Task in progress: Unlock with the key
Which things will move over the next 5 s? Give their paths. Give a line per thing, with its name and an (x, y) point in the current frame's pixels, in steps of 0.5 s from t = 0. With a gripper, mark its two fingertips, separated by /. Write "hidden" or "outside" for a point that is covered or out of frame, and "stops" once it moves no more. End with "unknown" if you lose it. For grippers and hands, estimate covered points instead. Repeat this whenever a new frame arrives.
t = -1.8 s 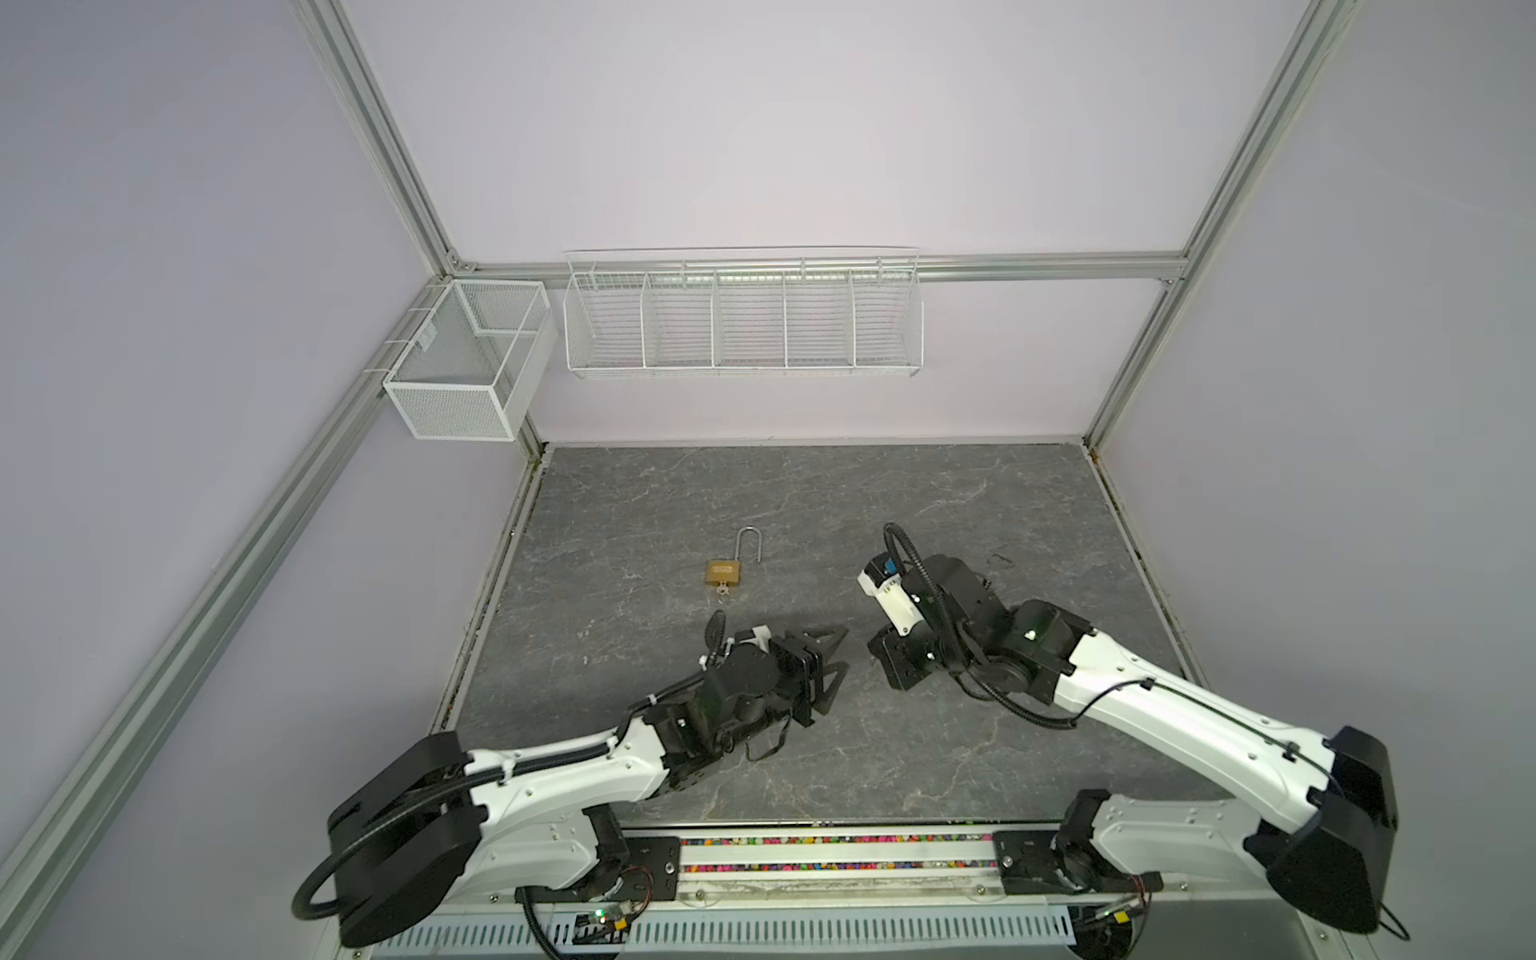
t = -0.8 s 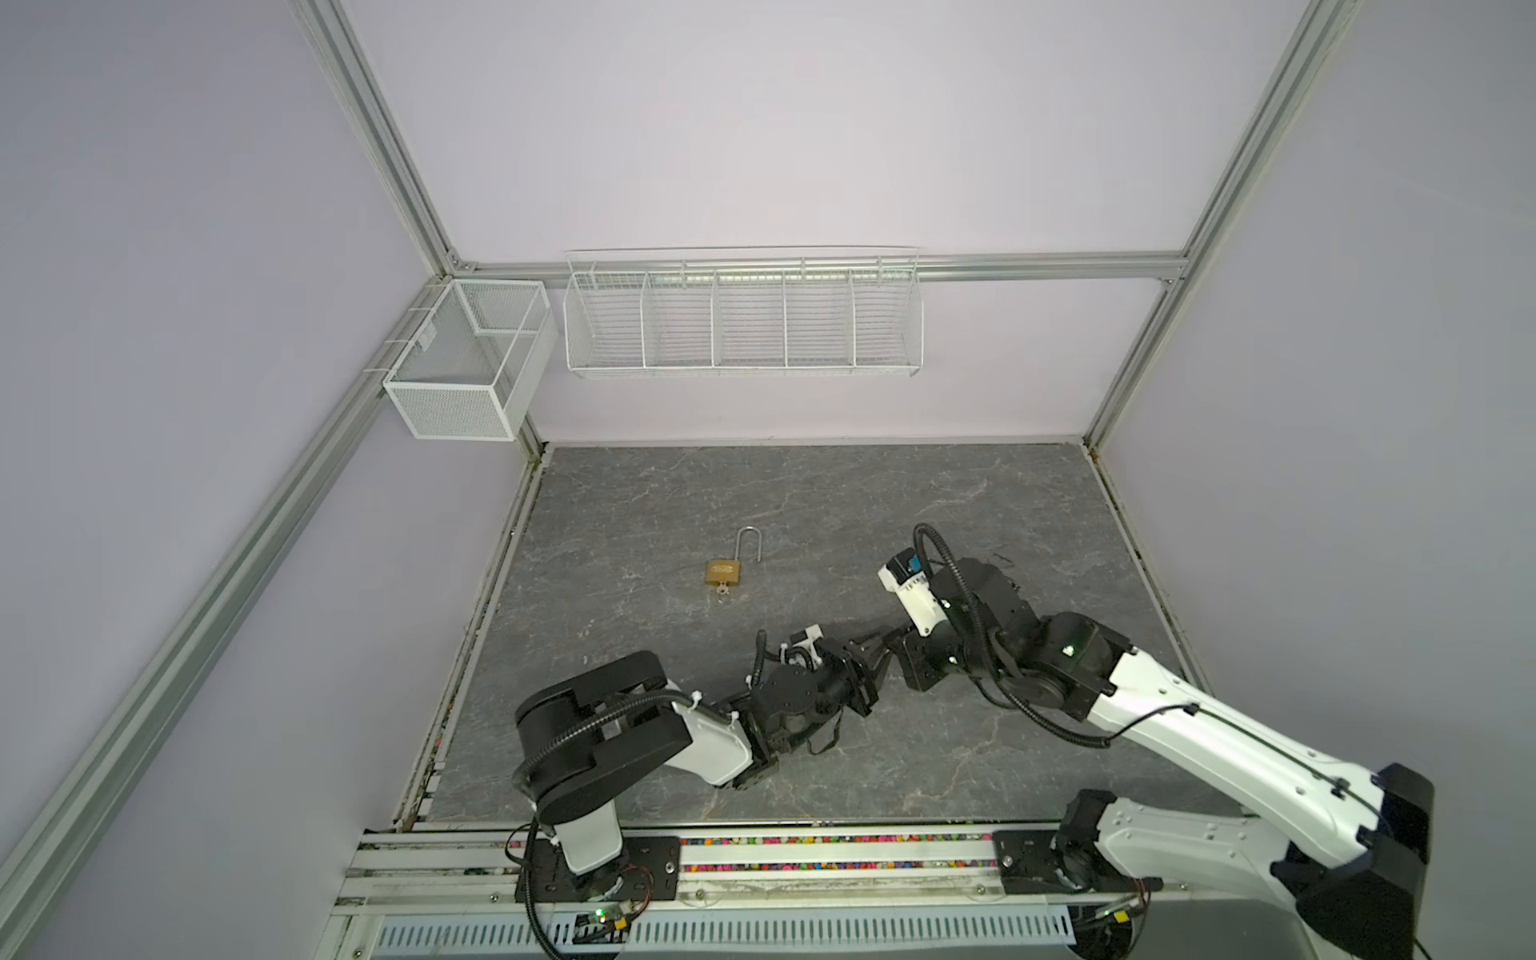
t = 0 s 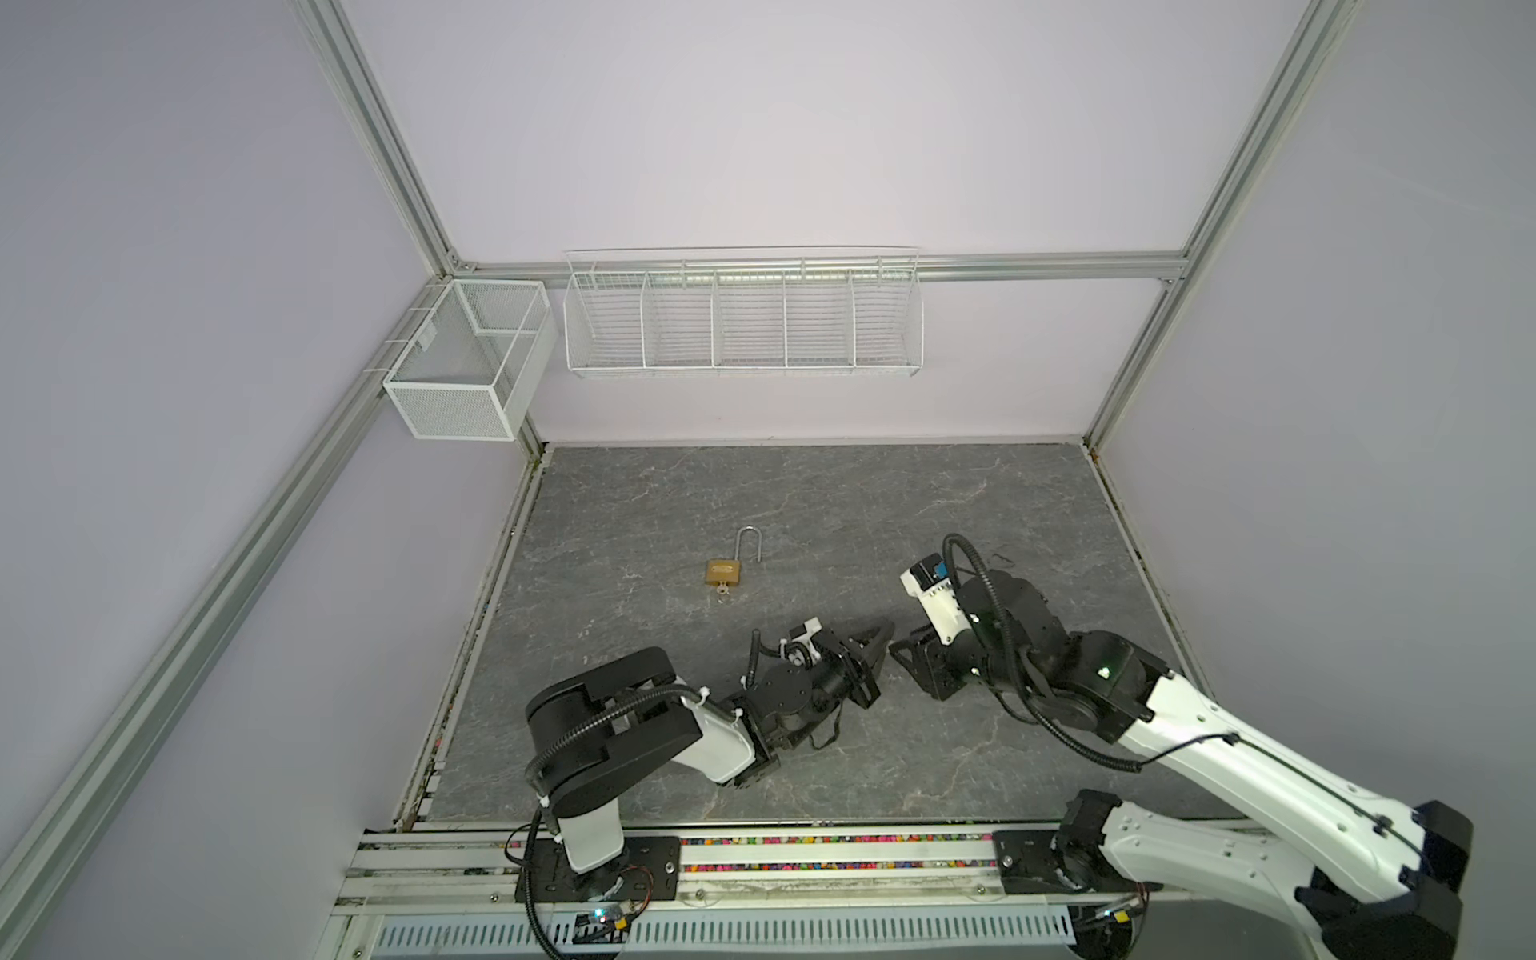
blue padlock: hidden (780, 703) (780, 703) (780, 703) (780, 703) (780, 703) hidden hidden hidden hidden (818, 682)
small silver key: hidden (888, 590) (881, 602) (880, 605) (882, 604) (886, 610) (897, 641) (909, 673) (912, 682) (908, 684) (900, 684)
robot's left gripper: (891, 626)/(891, 625) (890, 559)/(890, 558) (896, 593)/(897, 593) (900, 586)/(901, 586) (905, 583)/(906, 583) (904, 584)/(908, 585) (795, 568)/(845, 551) (742, 706)/(792, 695) (761, 714)/(796, 703) (774, 709)/(796, 701) (817, 671)/(835, 661)
robot's right gripper: (891, 649)/(913, 636) (898, 659)/(915, 652) (894, 623)/(901, 612) (886, 623)/(892, 614) (886, 620)/(889, 615) (890, 618)/(891, 617) (903, 641)/(905, 640) (919, 692)/(920, 692) (919, 694)/(920, 693) (920, 694)/(921, 693) (906, 698)/(907, 698)

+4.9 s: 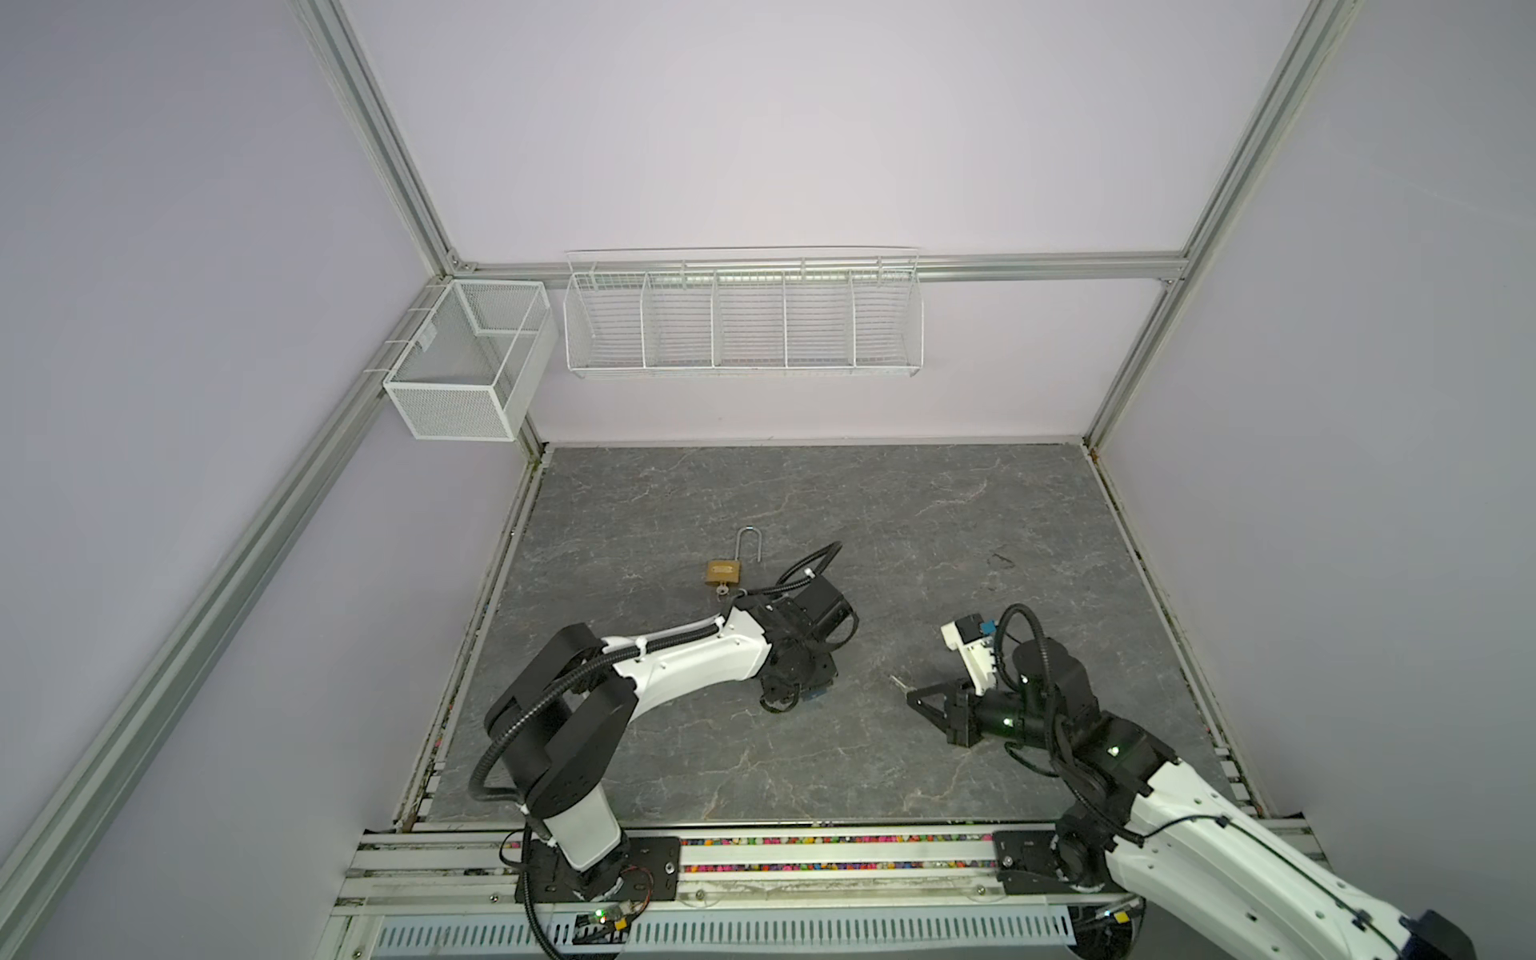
blue padlock: (811, 689) (847, 653) (856, 632) (852, 624) stops
small silver key: (902, 686) (888, 677) (881, 660) (881, 657) (871, 652) (870, 649) (869, 646) stops
robot's left gripper: (799, 687)/(819, 679) (838, 661)/(852, 647) (848, 641)/(859, 627) (843, 633)/(854, 618) stops
robot's right gripper: (908, 698)/(909, 697) (894, 688)/(896, 688) (888, 665)/(889, 665) (886, 666)/(887, 666) (876, 662)/(878, 662) (873, 657)/(874, 657) stops

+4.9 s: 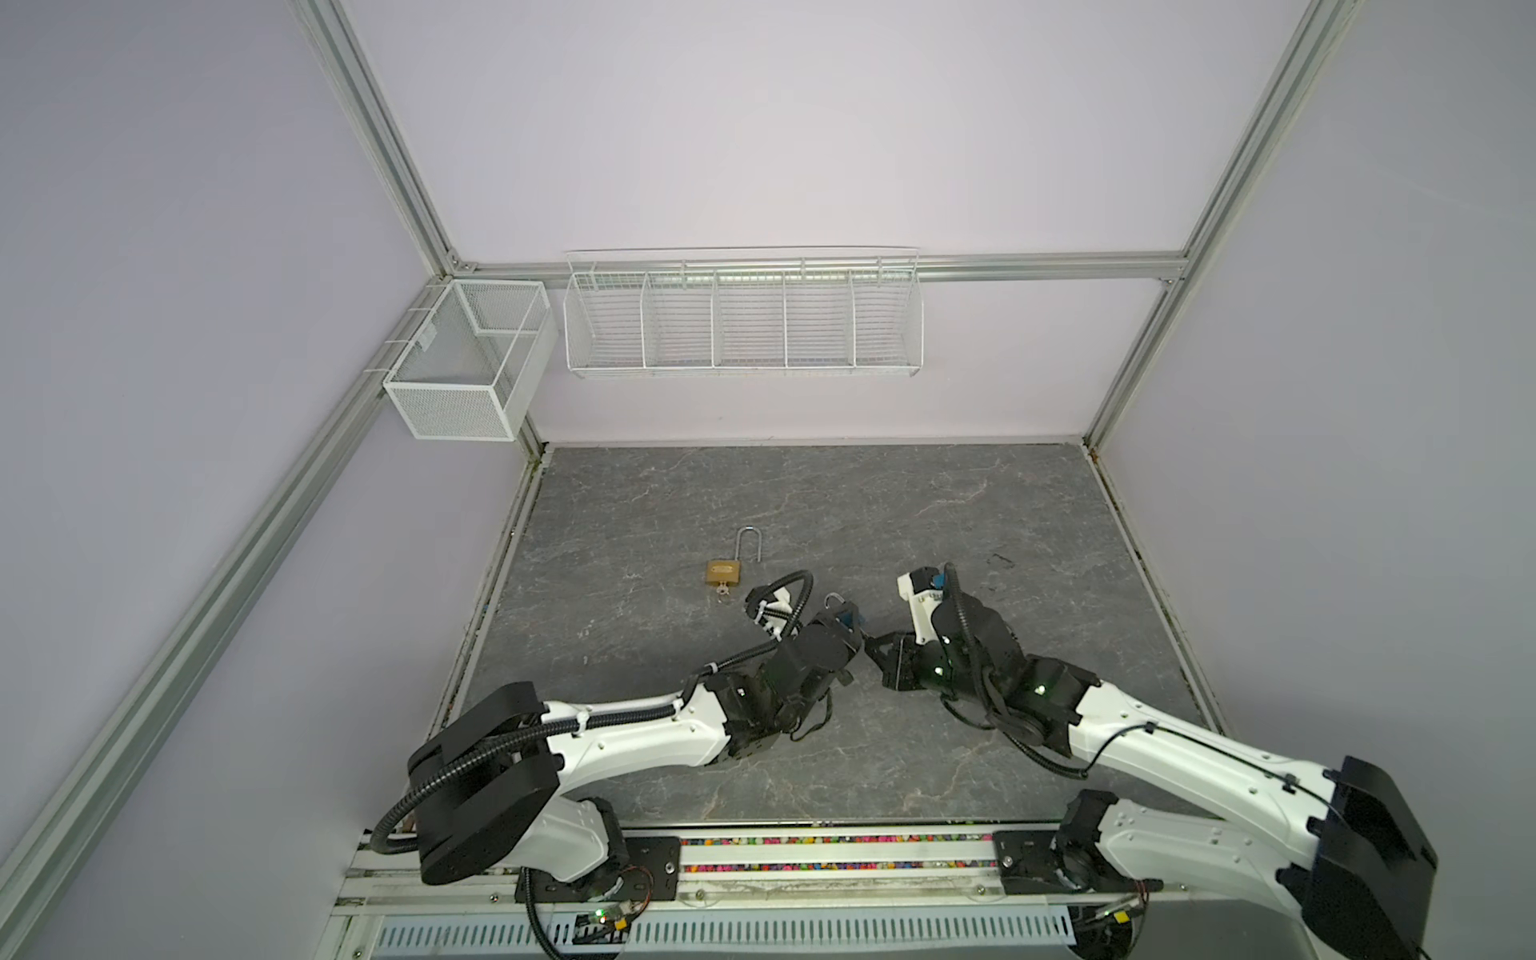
blue padlock: (845, 614) (839, 615) (823, 607) hidden (821, 715) (821, 715) (821, 715) (824, 712) (830, 704) hidden hidden
small silver key: (859, 638) (863, 643) (884, 653) (907, 665) (926, 667) (929, 662) (929, 662) (930, 669) (927, 684) (912, 684) (898, 682)
robot's left gripper: (841, 623)/(852, 610) (838, 625)/(850, 613) (813, 624)/(827, 612) (800, 708)/(818, 701) (808, 717)/(828, 711) (796, 727)/(839, 716) (805, 724)/(841, 718) (814, 725)/(842, 720) (819, 716)/(839, 711) (841, 677)/(859, 667) (858, 666)/(873, 652)
robot's right gripper: (867, 645)/(869, 645) (868, 650)/(870, 650) (889, 665)/(891, 665) (911, 680)/(913, 680) (931, 677)/(932, 677) (934, 675)/(936, 676) (935, 675)/(937, 675) (942, 675)/(944, 675) (935, 689)/(937, 689) (917, 699)/(918, 699) (902, 700)/(903, 700)

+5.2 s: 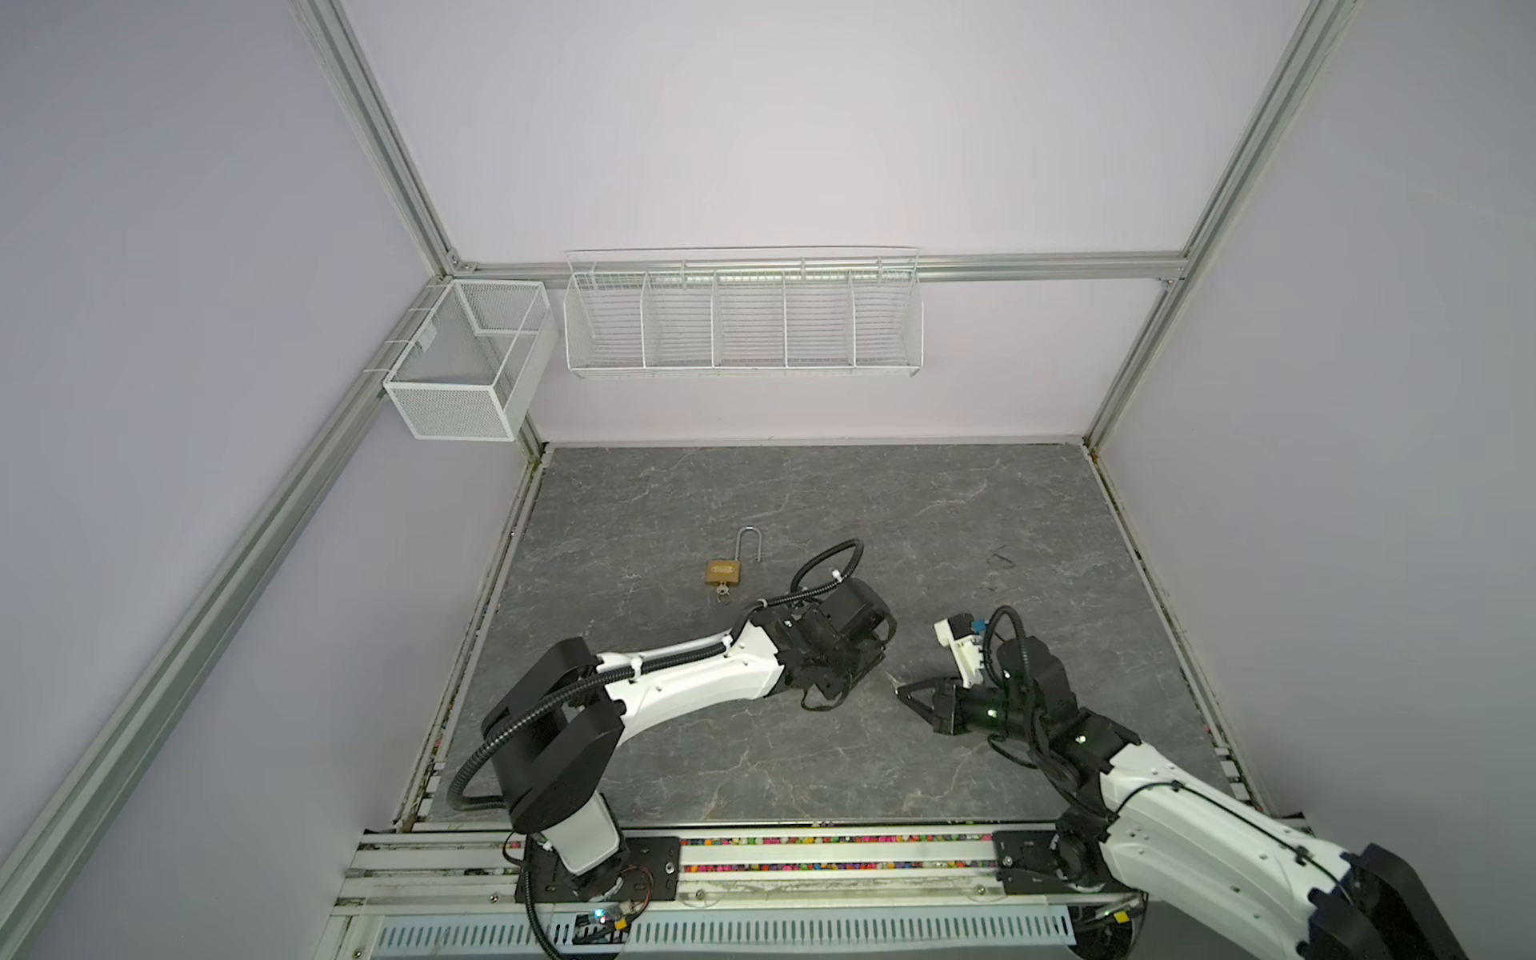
robot's left gripper: (859, 665)/(874, 651) (862, 662)/(877, 648) (866, 662)/(880, 647) (869, 661)/(883, 646) (871, 659)/(886, 644) (873, 657)/(887, 643) (883, 646)/(897, 632) stops
robot's right gripper: (898, 693)/(899, 693) (892, 685)/(894, 685) (893, 681)/(894, 681) (894, 676)/(895, 676) (894, 673)/(895, 673) (895, 671)/(896, 671) (904, 659)/(906, 660) (905, 660)/(906, 660) (905, 658)/(907, 658) (904, 654)/(905, 654) (895, 648)/(903, 650)

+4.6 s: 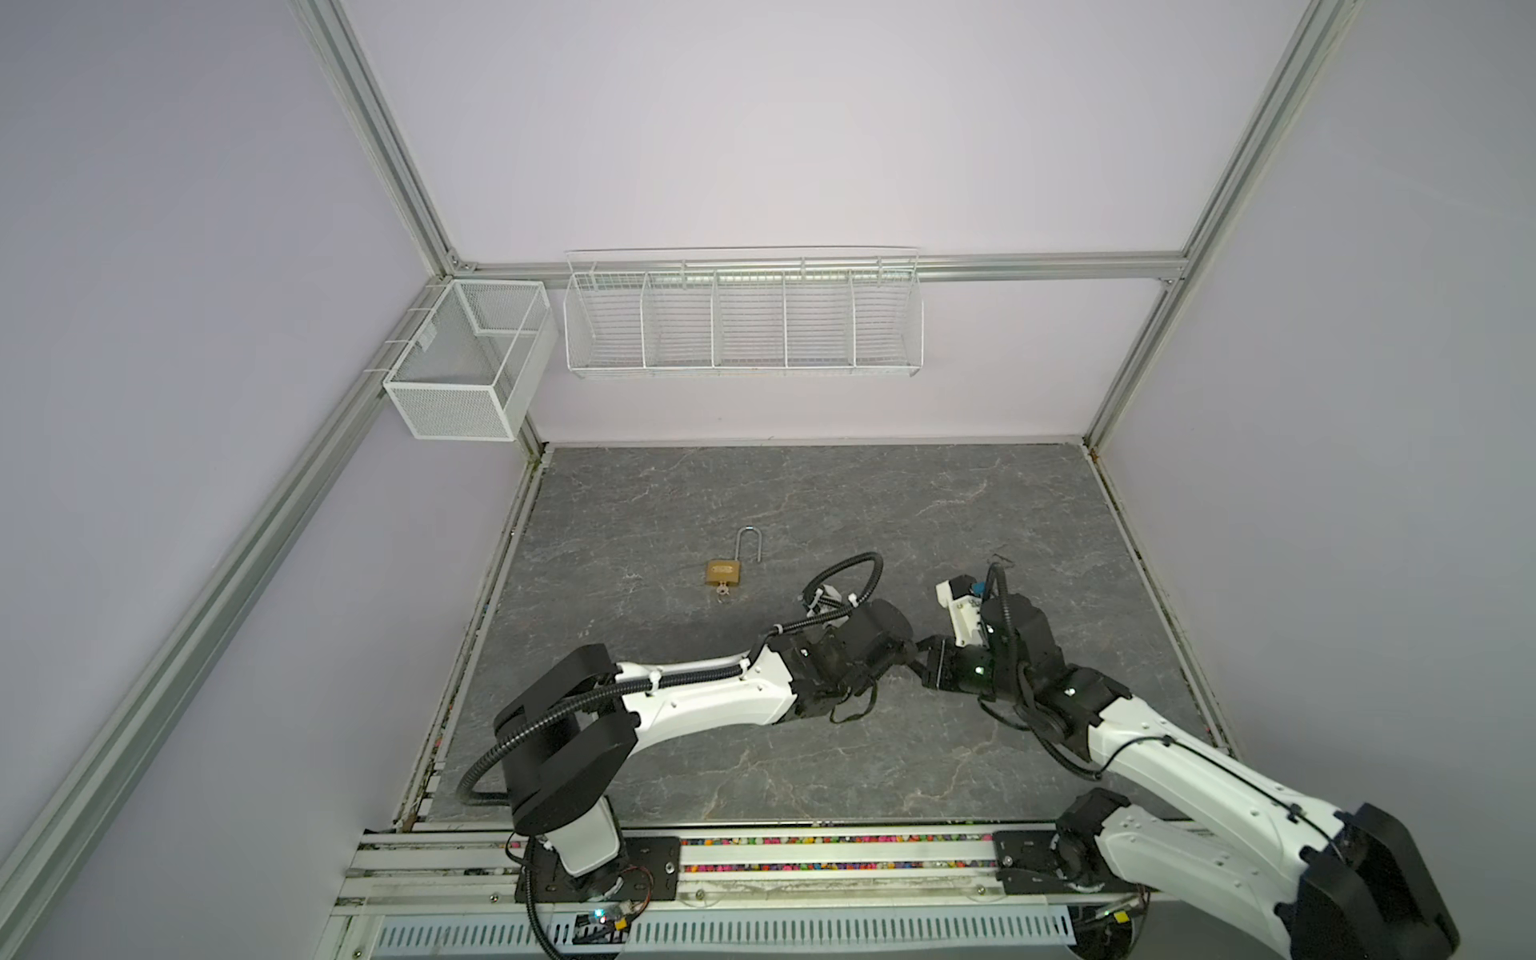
blue padlock: hidden hidden hidden hidden (893, 629) (887, 624) (881, 615) (882, 595) (886, 582) (884, 578) (883, 600)
small silver key: hidden hidden hidden (902, 643) (902, 643) (898, 640) (893, 633) (893, 619) (896, 609) (892, 611) (883, 640)
robot's left gripper: (885, 645)/(898, 631) (884, 643)/(897, 629) (875, 639)/(887, 625) (883, 640)/(896, 626) (888, 639)/(899, 624) (886, 640)/(897, 626) (879, 630)/(890, 617) (882, 607)/(894, 598) (886, 591)/(898, 585) (895, 595)/(906, 591) (869, 621)/(884, 625)
robot's right gripper: (901, 652)/(903, 652) (896, 646)/(912, 649) (918, 646)/(937, 648) (906, 645)/(918, 645) (904, 647)/(912, 646) (905, 647)/(906, 647) (896, 640)/(898, 640) (895, 623)/(896, 623) (897, 610)/(898, 611) (905, 613)/(916, 619) (925, 619)/(948, 620)

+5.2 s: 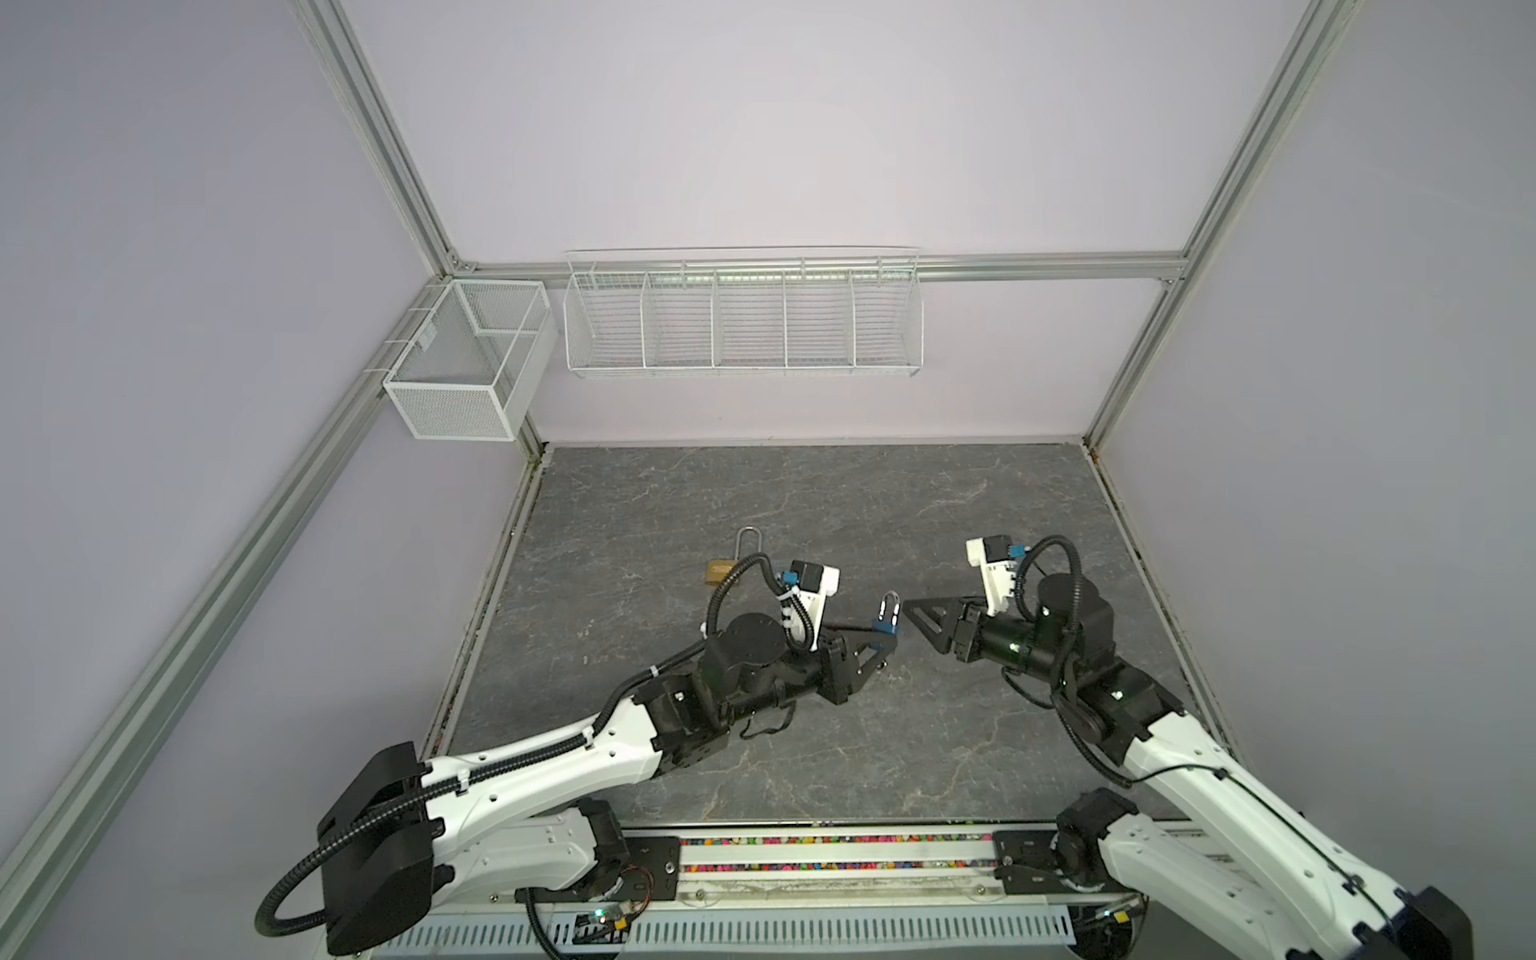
blue padlock: (888, 617) (883, 624) (881, 617) (883, 614) (887, 615) (913, 658) (924, 672) (927, 672) (926, 675) (922, 677) hidden
robot's left gripper: (874, 633)/(889, 638) (874, 642)/(888, 647) (870, 630)/(883, 636) (874, 630)/(887, 635) (876, 628)/(889, 633) (856, 601)/(857, 601) (839, 632)/(842, 633) (879, 693)/(898, 693) (915, 704)/(930, 696) (883, 681)/(902, 676) (904, 695)/(921, 694)
robot's right gripper: (903, 605)/(921, 604) (889, 593)/(899, 589) (893, 599)/(902, 596) (884, 600)/(891, 596) (880, 597)/(889, 596) (905, 606)/(928, 608) (919, 644)/(947, 647) (927, 659)/(955, 668) (913, 647)/(935, 654) (924, 648)/(948, 655) (940, 656)/(966, 664)

